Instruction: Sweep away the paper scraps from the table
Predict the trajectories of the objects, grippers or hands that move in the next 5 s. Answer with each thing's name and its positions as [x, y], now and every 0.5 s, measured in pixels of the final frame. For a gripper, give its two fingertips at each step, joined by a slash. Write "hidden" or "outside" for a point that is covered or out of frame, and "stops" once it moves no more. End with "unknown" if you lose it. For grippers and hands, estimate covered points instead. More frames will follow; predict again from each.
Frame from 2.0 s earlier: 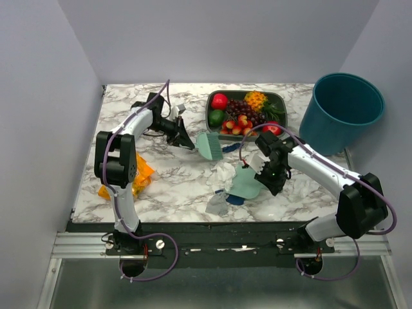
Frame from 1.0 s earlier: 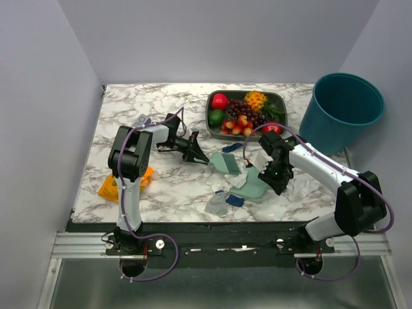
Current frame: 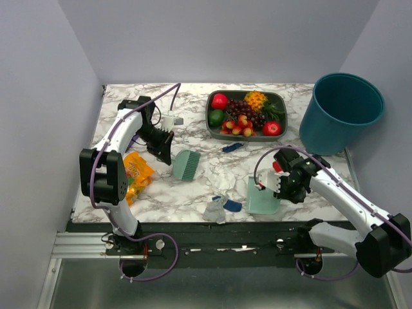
green hand brush: [186, 165] [190, 184] [207, 184] [213, 171] [206, 154] [196, 140] [198, 148] [202, 153] [206, 156] [221, 162] [213, 158]
green dustpan: [265, 195] [256, 199] [244, 195] [238, 189] [237, 190] [245, 184] [251, 184] [254, 182] [250, 170] [247, 164] [240, 163]
crumpled white paper scrap: [222, 180] [223, 179] [227, 176] [237, 164] [234, 164] [235, 164] [236, 164] [238, 162] [239, 154] [242, 154] [236, 153]
wide blue paper scrap: [229, 204] [229, 204] [231, 201] [230, 189] [230, 184] [241, 176] [248, 176] [251, 173] [250, 161] [255, 158] [249, 156]
robot's left gripper: [171, 164]/[171, 164] [174, 181]/[174, 181] [193, 180]/[193, 180] [200, 168]/[200, 168] [191, 155]/[191, 155] [183, 141]/[183, 141] [185, 150]/[185, 150] [186, 152]/[186, 152] [191, 153]/[191, 153] [207, 157]/[207, 157] [198, 154]/[198, 154]
robot's right gripper: [294, 200]/[294, 196] [282, 202]/[283, 198] [272, 199]/[272, 196] [261, 195]/[262, 191] [262, 198]/[263, 195] [271, 197]/[273, 195] [278, 198]/[280, 195] [281, 195]/[283, 192] [275, 180]/[278, 177] [271, 173]/[273, 170] [262, 179]/[264, 177]

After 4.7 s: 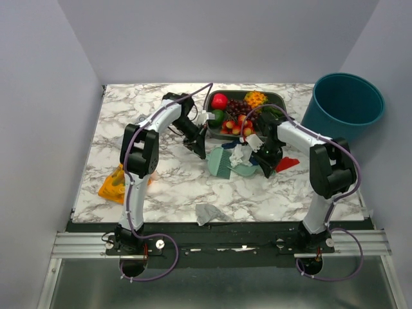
green hand brush: [219, 163] [210, 154] [208, 143] [201, 128] [195, 111] [199, 110] [204, 109] [211, 114] [215, 131] [211, 164] [207, 201]
green dustpan: [245, 164] [237, 162] [236, 153] [239, 135] [255, 114] [301, 100] [348, 86] [369, 88] [389, 74] [385, 64] [375, 56]
crumpled white paper scrap: [241, 155] [232, 152] [234, 145] [240, 132] [258, 115] [304, 101] [350, 88] [349, 105] hidden hidden hidden
wide blue paper scrap: [254, 158] [245, 154] [247, 148] [252, 126] [260, 106] hidden hidden hidden hidden hidden hidden
narrow dark blue paper scrap: [231, 145] [227, 141] [222, 144] stops
robot's left gripper: [205, 158]/[205, 158] [195, 152]/[195, 152] [191, 144]/[191, 144] [190, 134]/[190, 134] [175, 113]/[175, 113] [184, 115]/[184, 115] [186, 116]/[186, 116] [193, 121]/[193, 121] [195, 131]/[195, 131] [187, 177]/[187, 177] [190, 191]/[190, 191]
robot's right gripper: [267, 176]/[269, 173] [258, 178]/[260, 176] [254, 173]/[256, 171] [255, 163]/[257, 160] [271, 137]/[274, 135] [319, 115]/[323, 114] [368, 116]/[373, 114] [398, 122]/[402, 118] outside outside [386, 96]/[393, 93]

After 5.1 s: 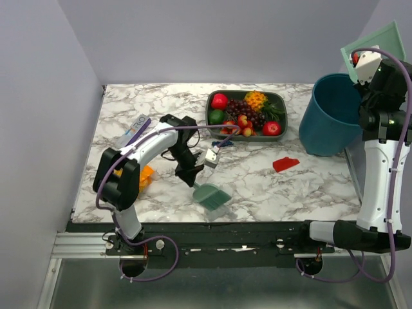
green hand brush: [210, 196] [227, 166] [282, 167] [279, 169] [276, 171] [260, 159] [244, 145] [223, 142] [207, 151] [208, 167] [237, 170]
green dustpan: [375, 53] [368, 63] [367, 61] [361, 63] [356, 66] [334, 78] [302, 97] [283, 134] [283, 181] [283, 191] [277, 189]
grey paper scrap: [218, 211] [225, 180] [225, 178] [225, 178] [225, 178] [225, 178] [225, 178] [225, 178] [225, 178] [229, 179] [255, 183]
red paper scrap: [285, 164] [285, 164] hidden hidden [278, 164] [259, 158] [240, 152] [235, 149] stops
thin white paper scrap: [305, 188] [305, 188] [305, 188] [300, 187] [295, 185] [281, 177] [267, 167] [264, 164] stops
robot's left gripper: [193, 186]/[193, 186] [211, 158]/[211, 158] [261, 166]/[261, 166] [285, 163]/[285, 163] [269, 176]/[269, 176] [231, 159]/[231, 159] [237, 153]/[237, 153] [204, 140]/[204, 140] [192, 152]/[192, 152] [192, 166]/[192, 166] [219, 162]/[219, 162]
robot's right gripper: [385, 95]/[392, 93] [376, 108]/[383, 106] [372, 105]/[379, 103] [366, 106]/[373, 104] [361, 108]/[367, 106] [358, 107]/[364, 106] [323, 128]/[328, 125] [294, 170]/[297, 167] [310, 202]/[312, 199] [313, 205]/[315, 202] [307, 198]/[309, 194]

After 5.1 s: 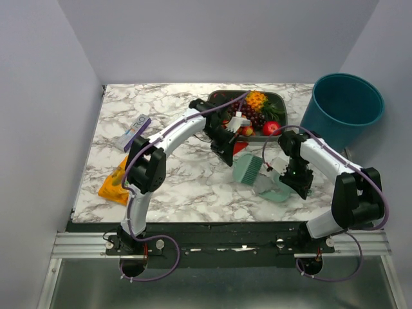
green hand brush: [247, 169] [243, 156] [248, 147] [254, 140] [242, 119] [207, 106] [196, 137] [213, 149] [228, 157] [217, 148] [227, 141]
green dustpan: [275, 188] [273, 189] [272, 189] [268, 184] [263, 177] [260, 173] [259, 173] [259, 173] [261, 172] stops
grey paper scrap: [264, 184] [267, 186] [266, 186] [262, 183] [257, 175] [254, 171] [252, 171] [253, 172] [256, 170] stops
narrow dark blue paper scrap: hidden hidden [222, 144] [222, 144] [222, 144] [222, 144] [224, 144] [233, 147] [243, 149] stops
red paper scrap: [235, 149] [235, 149] [235, 149] [235, 149] [235, 149] [235, 149] [236, 150] [243, 150] [252, 149] stops
robot's left gripper: [231, 164]/[231, 164] [223, 155]/[223, 155] [236, 142]/[236, 142] [249, 154]/[249, 154] [248, 139]/[248, 139] [193, 116]/[193, 116] [188, 139]/[188, 139] [202, 151]/[202, 151] [211, 157]/[211, 157] [198, 148]/[198, 148] [213, 150]/[213, 150]
robot's right gripper: [305, 197]/[306, 194] [302, 199]/[304, 195] [300, 199]/[302, 195] [297, 197]/[299, 194] [288, 186]/[290, 183] [284, 187]/[287, 184] stops

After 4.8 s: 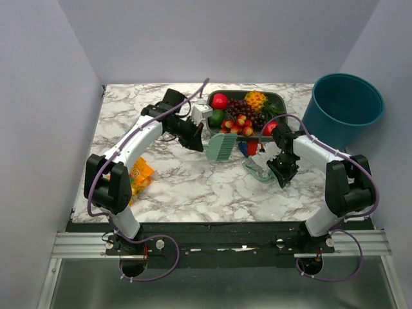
green hand brush: [220, 147] [234, 135] [245, 143] [251, 147] [253, 147] [244, 138] [232, 127] [219, 114] [202, 107] [201, 111] [205, 111]
green dustpan: [261, 169] [261, 169] [261, 169] [262, 167] [262, 163] [261, 159] [261, 150] [262, 138] [261, 126] [287, 100] [339, 73]
grey paper scrap: [256, 167] [256, 167] [257, 167] [259, 166] [262, 165] [258, 160] [253, 154] [247, 148] [247, 140] [272, 117] [315, 92]
narrow dark blue paper scrap: [243, 149] [244, 149] [249, 153] [254, 158] [256, 163] hidden hidden [255, 137] [256, 128] [284, 105] [333, 82]
red paper scrap: [252, 149] [252, 149] [256, 151] [259, 153] [262, 155] [256, 147] [250, 137] [244, 128] [251, 142] [256, 158] [257, 159]
thin white paper scrap: [261, 160] [261, 160] [262, 161] [264, 161] [266, 161] [263, 153] [262, 144] [264, 136] [267, 126] [295, 103] [343, 81]
robot's left gripper: [203, 150]/[203, 150] [218, 141]/[218, 141] [231, 145]/[231, 145] [238, 156]/[238, 156] [234, 150]/[234, 150] [222, 144]/[222, 144] [217, 133]/[217, 133] [200, 122]/[200, 122] [183, 112]/[183, 112] [187, 121]/[187, 121] [191, 119]/[191, 119]
robot's right gripper: [283, 185]/[286, 183] [283, 186]/[286, 184] [283, 186]/[286, 184] [283, 188]/[286, 185] [280, 180]/[283, 177] [278, 178]/[281, 175] [277, 176]/[280, 174] [276, 166]/[279, 163] [275, 159]/[279, 156] [290, 140]/[293, 138] [339, 111]/[344, 110]

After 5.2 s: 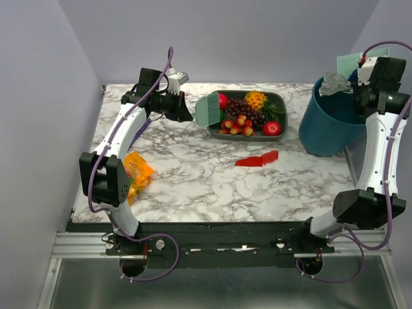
green hand brush: [207, 110] [210, 106] [217, 104] [223, 112] [233, 128] [239, 138] [240, 141] [250, 153] [257, 157] [258, 135] [217, 79]
green dustpan: [362, 66] [375, 72] [382, 64] [369, 70] [315, 122] [283, 163] [282, 182] [279, 182] [275, 178] [265, 160] [264, 141]
grey paper scrap: [333, 84] [336, 104] hidden hidden hidden hidden hidden hidden hidden hidden hidden
red paper scrap: [257, 159] [257, 159] [257, 159] [257, 159] [257, 159] [257, 159] [257, 160] [261, 167] [264, 170] [265, 155] [274, 144]
thin white paper scrap: [362, 76] [349, 87] hidden hidden hidden hidden hidden hidden hidden hidden hidden
robot's left gripper: [192, 118]/[192, 118] [196, 114]/[196, 114] [201, 112]/[201, 112] [206, 118]/[206, 118] [216, 130]/[216, 130] [223, 140]/[223, 140] [222, 145]/[222, 145] [228, 153]/[228, 153] [244, 160]/[244, 160] [237, 140]/[237, 140] [199, 92]/[199, 92]
robot's right gripper: [360, 109]/[366, 108] [388, 114]/[392, 110] [407, 95]/[411, 91] [385, 88]/[391, 85] [314, 141]/[318, 138] [307, 191]/[309, 188] [306, 200]/[309, 198] [305, 200]/[308, 197] [301, 193]/[304, 191] [286, 181]/[289, 178] [286, 167]/[288, 164]

